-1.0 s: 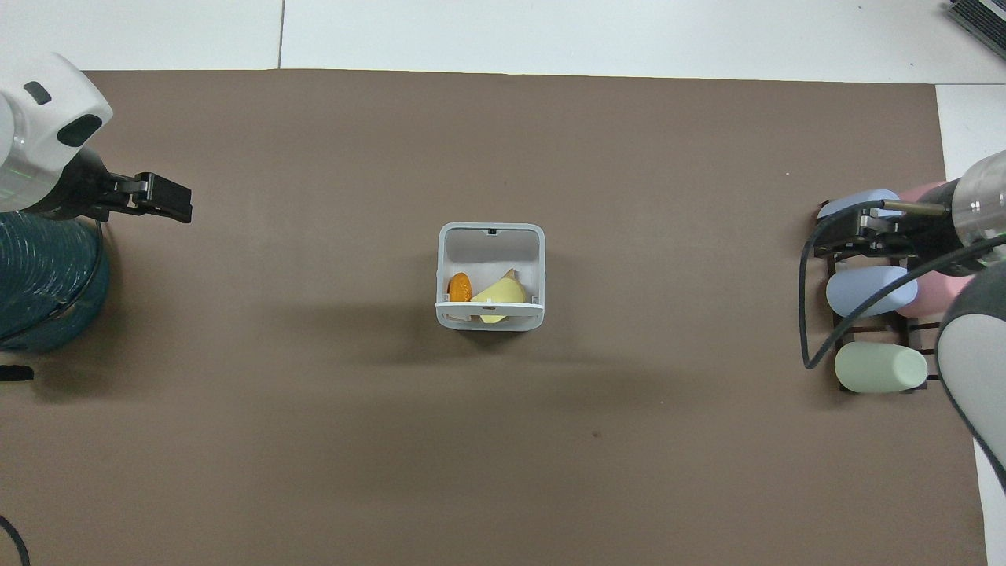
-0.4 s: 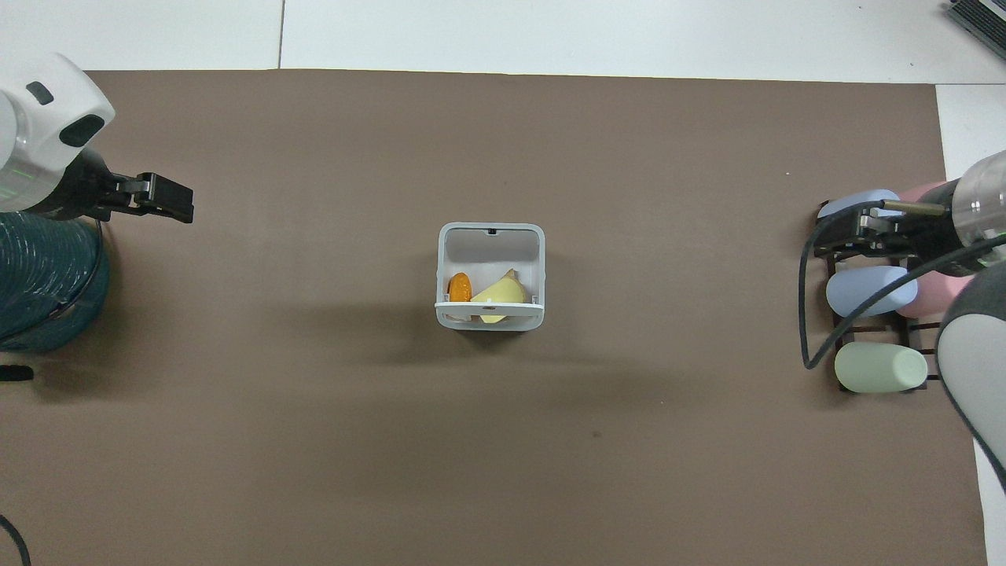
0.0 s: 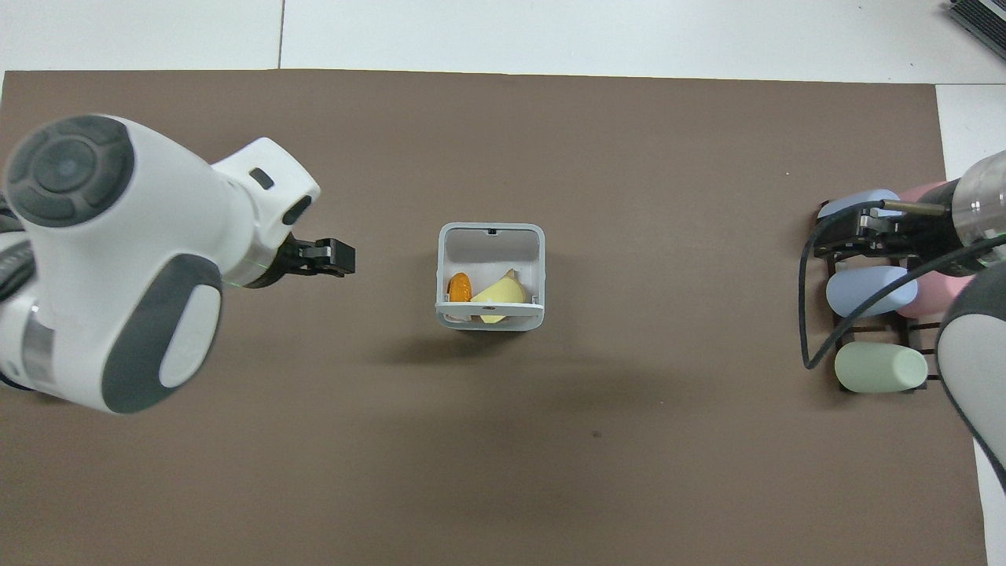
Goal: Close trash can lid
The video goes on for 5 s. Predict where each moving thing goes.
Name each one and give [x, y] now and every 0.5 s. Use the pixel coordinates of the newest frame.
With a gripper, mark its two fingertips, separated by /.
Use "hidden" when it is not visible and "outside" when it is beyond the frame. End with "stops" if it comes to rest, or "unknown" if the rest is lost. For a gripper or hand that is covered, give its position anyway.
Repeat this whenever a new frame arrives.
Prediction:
white trash can lid: [490, 313] [490, 313] [490, 313] [490, 308] [490, 306] [490, 311] [490, 311] [490, 311] [490, 296] [490, 283] [490, 278]
left gripper: [354, 269]/[354, 253] [440, 327]/[439, 314] [495, 320]/[490, 309] [483, 298]/[474, 287] [489, 299]/[481, 288] [503, 317]/[498, 305] [521, 339]/[520, 326] [523, 341]/[522, 329] [535, 309]/[534, 296] [540, 289]/[539, 276] [542, 276]/[540, 264]

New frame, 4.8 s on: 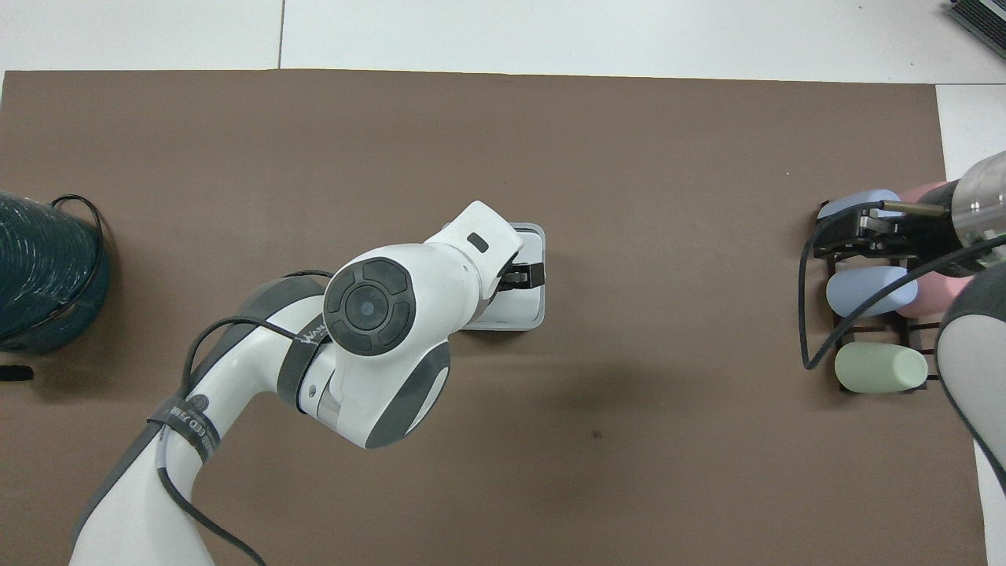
left gripper: [544, 281]/[542, 269] [539, 271]/[538, 259] [534, 261]/[533, 248] [537, 261]/[536, 248] [544, 261]/[544, 248] [545, 260]/[545, 247] [537, 247]/[537, 235] [495, 219]/[495, 205] [423, 196]/[422, 182] [329, 196]/[331, 181] [251, 200]/[254, 182]

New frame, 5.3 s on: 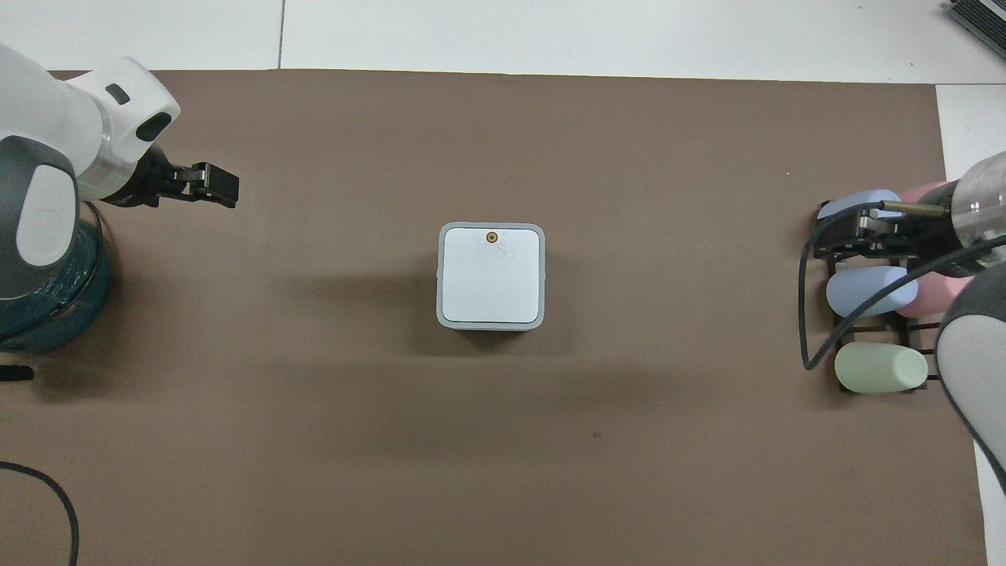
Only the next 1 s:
left gripper: [236, 201]/[239, 182] [200, 226]/[201, 206] [190, 239]/[192, 219]

